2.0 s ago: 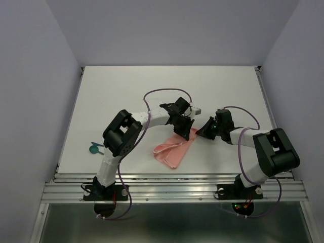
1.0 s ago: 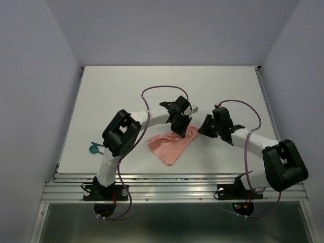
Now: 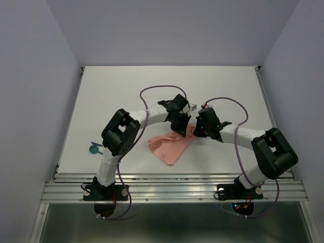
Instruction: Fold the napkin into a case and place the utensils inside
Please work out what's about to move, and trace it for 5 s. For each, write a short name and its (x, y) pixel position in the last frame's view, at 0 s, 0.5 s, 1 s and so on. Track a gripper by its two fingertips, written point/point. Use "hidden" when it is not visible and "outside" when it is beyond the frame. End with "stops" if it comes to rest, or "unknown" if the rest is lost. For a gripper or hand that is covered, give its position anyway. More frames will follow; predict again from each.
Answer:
pink napkin: (172, 145) (173, 145) (175, 146) (177, 148) (179, 149) stops
robot's left gripper: (185, 136)/(185, 136) (186, 136)/(186, 136) (189, 134)/(189, 134) (192, 136)/(192, 136) (192, 136)/(192, 136) (194, 137)/(194, 137) (190, 137)/(193, 138) (188, 132)/(188, 132) (190, 137)/(190, 137) (192, 138)/(192, 138) (193, 138)/(193, 138)

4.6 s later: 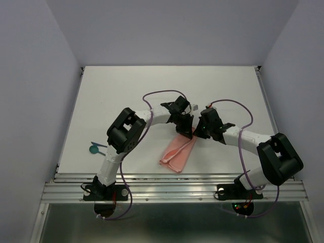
pink napkin: (179, 151) (180, 151) (181, 151) (181, 150) (179, 147) (176, 138) (180, 130) (180, 130) (180, 130) (182, 132) (183, 134)
robot's left gripper: (192, 138)/(192, 138) (194, 138)/(194, 138) (195, 138)/(195, 138) (194, 137)/(194, 137) (189, 130)/(191, 130) (170, 121)/(173, 121) (169, 112)/(175, 117) (171, 119)/(180, 129) (174, 126)/(180, 136) (173, 128)/(177, 134) (177, 134)/(177, 134)
robot's right gripper: (194, 133)/(194, 133) (194, 133)/(194, 133) (194, 133)/(194, 133) (193, 133)/(193, 133) (192, 130)/(192, 130) (193, 123)/(193, 123) (197, 118)/(197, 118) stops

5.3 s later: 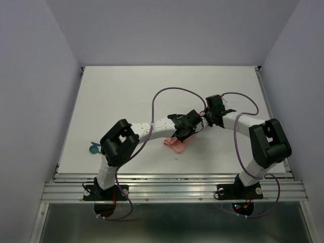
pink napkin: (184, 135) (186, 137) (188, 139) (190, 140) (191, 140) (192, 140) stops
robot's left gripper: (181, 136)/(181, 136) (185, 137)/(185, 137) (188, 140)/(188, 140) (190, 142)/(190, 142) (191, 142)/(191, 142) (191, 143)/(191, 143) (192, 143)/(192, 143) (194, 142)/(194, 142) stops
robot's right gripper: (199, 120)/(199, 120) (200, 121)/(200, 121) (200, 119)/(200, 119) (199, 121)/(199, 121) (199, 119)/(201, 120) (197, 120)/(205, 126) (196, 131)/(205, 137) (201, 131)/(209, 139) (196, 135)/(202, 141) (194, 138)/(198, 141) (196, 139)/(196, 140)

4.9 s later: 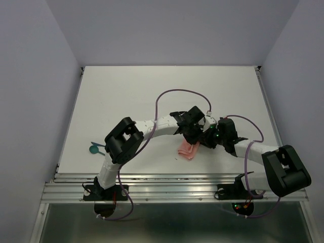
robot's left gripper: (196, 143)/(196, 143) (192, 138)/(199, 148) (191, 134)/(191, 135) (191, 144)/(191, 144) (191, 147)/(191, 147) (193, 147)/(193, 147) (193, 150)/(193, 150) stops
robot's right gripper: (196, 139)/(197, 140) (196, 141)/(196, 141) (196, 141)/(196, 141) (196, 141)/(196, 141) (199, 131)/(205, 134) (200, 134)/(200, 134) (200, 131)/(200, 131) (205, 126)/(205, 126) (200, 128)/(200, 128) (205, 125)/(205, 125) (205, 124)/(205, 124)

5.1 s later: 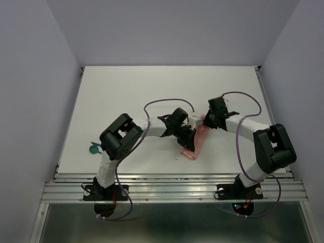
robot's left gripper: (195, 150)/(195, 150) (195, 151)/(195, 151) (195, 151)/(195, 151) (195, 151)/(195, 151) (194, 152)/(194, 152) (195, 152)/(195, 152) (194, 152)/(194, 152) (192, 148)/(194, 149) (191, 136)/(195, 139) (198, 133)/(205, 139) (196, 145)/(203, 153)
robot's right gripper: (204, 123)/(204, 123) (199, 120)/(199, 120) (200, 120)/(200, 120) (199, 127)/(199, 127) (200, 128)/(200, 128) (202, 133)/(202, 133) (206, 125)/(206, 125) (207, 129)/(207, 129) (212, 118)/(212, 118) (236, 115)/(244, 123) (235, 117)/(244, 126)

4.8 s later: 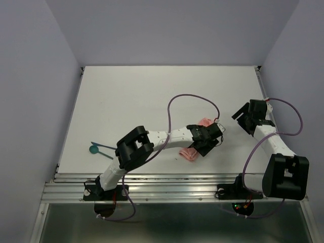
pink napkin: (197, 140) (198, 140) (198, 140) (200, 139) (203, 139) (204, 138) (197, 132) (190, 128) (186, 125) (185, 124) (184, 124)
robot's left gripper: (195, 143)/(203, 152) (196, 146)/(202, 152) (199, 149)/(199, 149) (201, 148)/(201, 148) (203, 146)/(203, 146) (200, 140)/(200, 140) (192, 132)/(192, 132) (183, 127)/(183, 127) (176, 125)/(177, 124) (166, 121)/(172, 118) (168, 116)/(168, 116)
robot's right gripper: (235, 117)/(245, 126) (235, 117)/(244, 126) (235, 117)/(244, 126) (232, 117)/(241, 126) (229, 118)/(239, 126) (230, 116)/(239, 124) (230, 115)/(239, 124) (230, 116)/(239, 124) (227, 116)/(236, 124) (200, 120)/(201, 121) (195, 113)/(195, 113)

